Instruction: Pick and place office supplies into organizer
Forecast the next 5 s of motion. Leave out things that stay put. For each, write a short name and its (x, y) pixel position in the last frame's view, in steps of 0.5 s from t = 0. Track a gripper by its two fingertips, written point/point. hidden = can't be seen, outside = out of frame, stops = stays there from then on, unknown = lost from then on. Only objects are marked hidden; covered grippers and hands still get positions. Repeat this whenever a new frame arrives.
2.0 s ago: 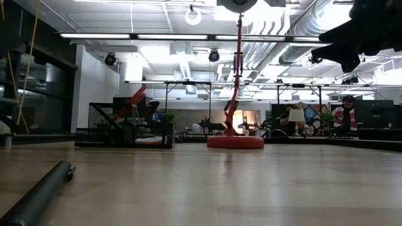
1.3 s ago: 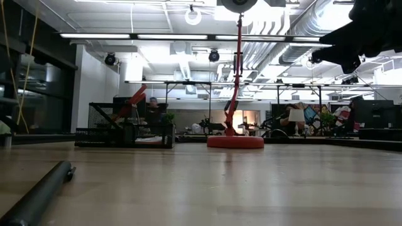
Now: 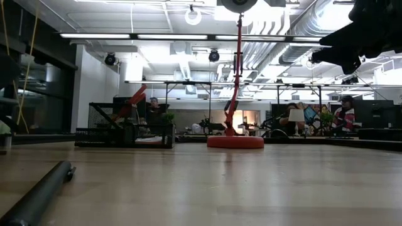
robot's left gripper: outside outside (30, 97)/(31, 97) outside outside (6, 101)/(4, 106) (42, 106)/(46, 112) outside (19, 115)/(27, 103) (26, 131)/(35, 125) (26, 144)/(33, 143)
robot's right gripper: (318, 44)/(311, 57) (318, 44)/(311, 57) (318, 44)/(311, 57) (318, 45)/(312, 58) (318, 46)/(312, 59) (318, 47)/(312, 59) (318, 47)/(312, 59) (318, 48)/(312, 60) (319, 51)/(312, 63) (319, 52)/(312, 64) (319, 56)/(313, 67)

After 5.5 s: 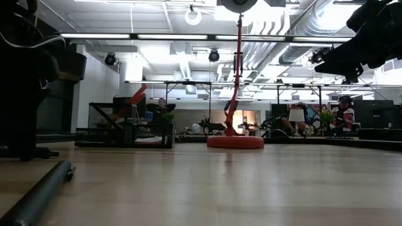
black pen: (16, 153) (20, 153) (30, 144) (51, 85) (89, 62) (103, 67) (116, 68) (121, 79) (115, 93) (106, 108) (104, 122)
robot's left gripper: (28, 150)/(33, 152) (46, 148)/(46, 148) (68, 137)/(68, 137) (93, 61)/(93, 61) (103, 36)/(104, 35) (114, 48)/(115, 48) (121, 47)/(122, 47) (125, 60)/(126, 60) (121, 73)/(122, 73) (110, 87)/(111, 87) (108, 85)/(120, 83)
robot's right gripper: (321, 60)/(314, 70) (321, 61)/(314, 71) (320, 61)/(314, 71) (321, 62)/(314, 71) (321, 62)/(314, 71) (321, 62)/(314, 72) (322, 67)/(316, 76) stops

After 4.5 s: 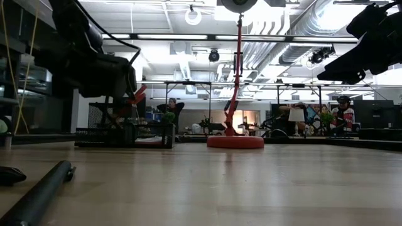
black pen: (106, 108) (104, 122) stops
black pen: (3, 176) (3, 176) (3, 176) (3, 176) (3, 176) (3, 176) (3, 176) (3, 176) (10, 169) (9, 167) (19, 163)
black pen: (41, 195) (41, 195) (41, 195) (41, 195) (41, 195) (41, 195) (41, 195) (41, 195) (44, 195) (45, 195) (51, 194)
robot's left gripper: (110, 87)/(111, 87) (108, 85)/(120, 83) (110, 78)/(125, 75) (119, 58)/(129, 58) (55, 74)/(34, 70) outside outside outside outside outside outside

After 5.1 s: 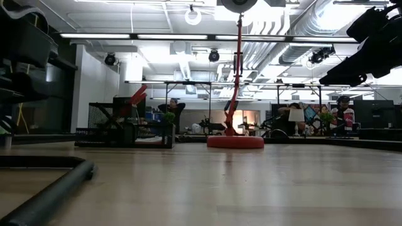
black pen: (22, 162) (40, 153) (57, 144) (81, 124) (116, 89) (154, 71) (161, 65) (161, 62) (160, 60) (160, 59) (157, 55)
robot's left gripper: outside outside outside (29, 136)/(23, 136) (75, 103)/(70, 102) (126, 85)/(125, 82) (136, 76)/(135, 74) (138, 74)/(137, 71) (140, 72)/(139, 70) (139, 75)/(139, 73) (127, 55)/(126, 53)
robot's right gripper: (326, 76)/(319, 83) (315, 49)/(312, 65) (310, 51)/(309, 64) (312, 78)/(308, 88) (299, 67)/(288, 83) (259, 64)/(244, 81) (196, 34)/(188, 55) (191, 17)/(184, 39) (189, 23)/(186, 31) (186, 33)/(185, 36) (185, 34)/(184, 36)

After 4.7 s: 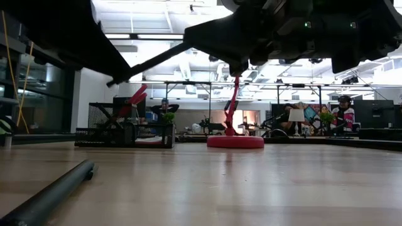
black pen: (160, 58) (155, 53) (155, 55) (157, 65) (158, 72) (151, 67) (143, 62) (132, 77) (123, 92) (102, 112) (105, 112)
robot's left gripper: (135, 69)/(134, 67) (126, 56)/(125, 54) (119, 61)/(117, 58) (118, 71)/(112, 66) (63, 40)/(53, 26) (28, 9)/outside (25, 9)/outside (24, 15)/outside (18, 21)/outside (12, 22)/outside (12, 18)/outside
robot's right gripper: (185, 36)/(185, 38) (185, 34)/(184, 36) (185, 36)/(185, 37) (185, 39)/(184, 41) (182, 55)/(182, 56) (142, 53)/(142, 54) (147, 35)/(148, 35) (134, 61)/(135, 61) (126, 78)/(126, 78) (118, 81)/(120, 81) (116, 78)/(120, 81)

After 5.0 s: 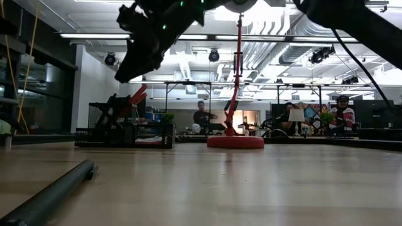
black pen: (53, 194) (53, 194) (53, 194) (53, 194) (53, 194) (53, 194) (53, 194) (53, 194) (53, 194) (63, 191) (90, 185)
robot's left gripper: (12, 18)/outside (10, 11)/outside (0, 20)/outside (8, 36)/outside (4, 2)/outside outside outside outside outside outside outside
robot's right gripper: (116, 78)/(120, 81) (139, 72)/(148, 81) (106, 43)/(126, 56) (80, 73)/(110, 87) (89, 96)/(119, 106) (99, 99)/(127, 107) (86, 105)/(118, 116) (86, 146)/(120, 154) (66, 167)/(103, 173) (90, 189)/(97, 189) (71, 172)/(76, 172)

